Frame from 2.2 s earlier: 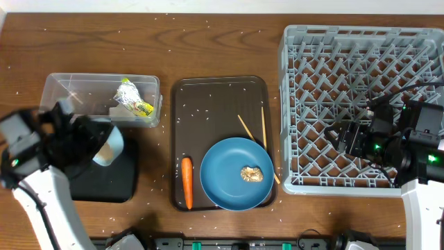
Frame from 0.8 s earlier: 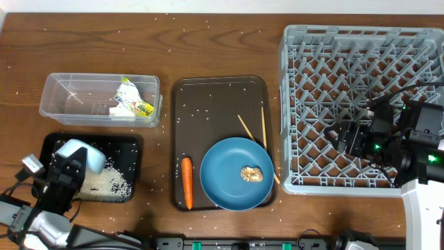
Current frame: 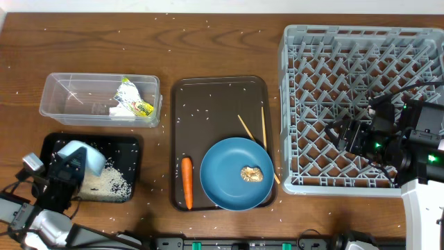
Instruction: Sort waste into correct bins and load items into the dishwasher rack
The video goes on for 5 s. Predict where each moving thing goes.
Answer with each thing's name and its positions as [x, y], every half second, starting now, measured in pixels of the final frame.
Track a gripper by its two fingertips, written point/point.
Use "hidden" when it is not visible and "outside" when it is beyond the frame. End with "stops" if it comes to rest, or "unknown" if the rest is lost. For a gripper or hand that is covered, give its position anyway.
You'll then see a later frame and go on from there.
light blue bowl: [81, 158] [83, 152] [91, 135] [155, 109] [246, 83] [320, 69] [342, 86] [347, 90] [345, 94] [343, 98] [340, 103]
white rice: [101, 183] [100, 183] [99, 182] [96, 180] [93, 179] stops
robot's left gripper: [82, 148]/[82, 148] [84, 143]/[85, 142] [89, 134]/[89, 134] [167, 85]/[167, 86] [278, 56]/[278, 56] [331, 68]/[332, 68] [353, 83]/[353, 83] [354, 82]/[354, 82] [351, 87]/[351, 87] [352, 91]/[353, 91] [339, 92]/[352, 91]
robot's right gripper: [327, 129]/[348, 136] [327, 128]/[348, 136] [327, 128]/[348, 136] [335, 125]/[356, 134] [387, 127]/[405, 148] [394, 130]/[411, 153] [394, 133]/[411, 156] [392, 136]/[408, 159] [390, 137]/[407, 161] [392, 140]/[409, 163] [392, 140]/[409, 164]

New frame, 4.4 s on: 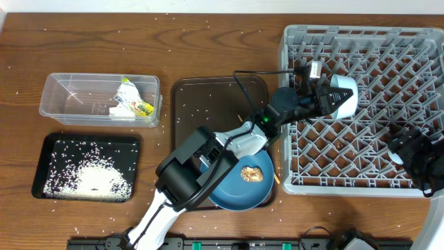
light blue bowl: [344, 97] [341, 101] [337, 104] [334, 104] stops
orange carrot: hidden hidden [187, 183] [187, 183] [187, 183] [187, 183] [187, 183] [187, 183] [170, 180] [130, 174] [105, 172]
robot's left gripper: [352, 90]/[353, 90] [345, 94]/[353, 93] [326, 93]/[343, 90] [307, 96]/[330, 93] [235, 99]/[269, 103] [170, 145]/[207, 148] [171, 167]/[193, 165] [181, 169]/[193, 169] [181, 175]/[190, 175] [130, 158]/[138, 153] [82, 176]/[88, 164]
robot's right gripper: [391, 139]/[408, 163] [392, 140]/[409, 164] [392, 140]/[409, 164] [391, 139]/[409, 164] [386, 136]/[404, 158] [364, 132]/[384, 148] stops

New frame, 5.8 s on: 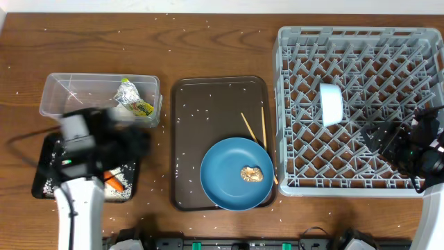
blue plate: [237, 174] [237, 174] [223, 172] [198, 167] [136, 151] [95, 142] [82, 140] [74, 140] [121, 115] [185, 104] [219, 119]
brown food scrap: [252, 174] [252, 174] [239, 173] [214, 168] [153, 147] hidden hidden [126, 153] [126, 153] [126, 153] hidden
robot's left gripper: [136, 143]/[152, 135] [189, 152]/[204, 157] [199, 164]/[200, 164] [164, 156]/[165, 157] [94, 146]/[95, 146] [59, 139]/[60, 139] [46, 139]/[47, 139] [44, 136]/[45, 137] [69, 140]/[70, 140] [140, 106]/[141, 106] [180, 107]/[181, 107]
robot's right gripper: [364, 131]/[385, 146] [364, 131]/[385, 147] [364, 131]/[385, 147] [363, 131]/[385, 147] [364, 131]/[385, 147] [363, 131]/[385, 148] [363, 129]/[386, 147] [362, 131]/[386, 148] [359, 129]/[380, 143] [303, 131]/[317, 123] [263, 128]/[280, 113]

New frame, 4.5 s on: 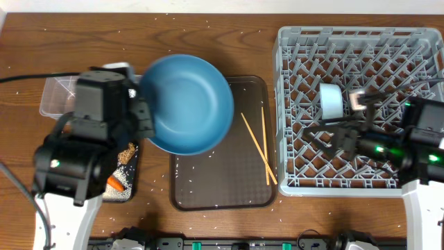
blue plate: [185, 104] [219, 119] [238, 128] [240, 129] [284, 120] [365, 86] [417, 63] [421, 69] [418, 68] [416, 74] [419, 70]
robot's left gripper: [140, 106]/[141, 106] [180, 107]/[181, 107] [197, 110]/[198, 110] [192, 103]/[207, 109] [190, 100]/[212, 109] [190, 100]/[212, 108] [190, 100]/[212, 109] [191, 102]/[212, 111] [197, 104]/[214, 111] [193, 102]/[211, 110] [192, 103]/[211, 110]
robot's right gripper: [303, 131]/[317, 123] [263, 128]/[280, 113] [251, 117]/[256, 114] [255, 120]/[257, 118] [312, 115]/[315, 115] [418, 89]/[420, 90] outside outside [440, 41]/[440, 41] [436, 49]/[436, 48] [434, 41]/outside

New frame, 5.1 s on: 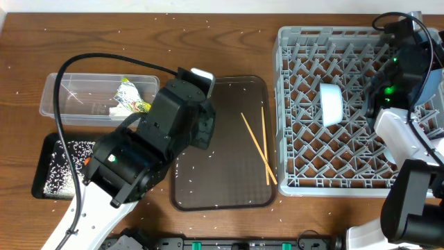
blue plate: [419, 69] [410, 72] stops
wooden chopstick: [259, 149] [259, 149] [259, 149] [259, 149] [259, 149] [258, 149] [256, 149] [255, 150] [246, 153] [236, 157] [242, 155]
robot's left gripper: [192, 104]/[210, 111] [191, 106]/[209, 113] [190, 105]/[211, 114] [170, 103]/[195, 112] [145, 106]/[172, 111] [107, 128]/[154, 128] stops
robot's right gripper: [433, 41]/outside [404, 57]/[433, 36] [382, 48]/[415, 32] [339, 57]/[384, 50] [249, 129]/[280, 114] [249, 151]/[265, 144] [253, 152]/[262, 149] [251, 157]/[264, 150] [245, 152]/[256, 146] [239, 161]/[250, 154] [243, 161]/[244, 160]

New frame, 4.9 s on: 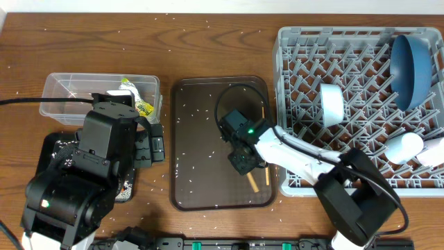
wooden chopstick: [241, 156] [248, 153] [284, 125] [302, 115] [295, 133] stops
wooden chopstick: [265, 146] [265, 146] [265, 146] [265, 146] [265, 146] [265, 146] [263, 147] [259, 150] [287, 116] [293, 119] [294, 132]
robot's right gripper: [242, 164]/[246, 161] [250, 159]/[250, 159] [284, 121]/[284, 121] [298, 118]/[305, 118] [258, 131]/[269, 129] [257, 144]/[266, 142] [255, 141]/[260, 140] [255, 141]/[255, 141] [283, 111]/[283, 111] [295, 108]/[309, 109] [285, 113]/[322, 110]

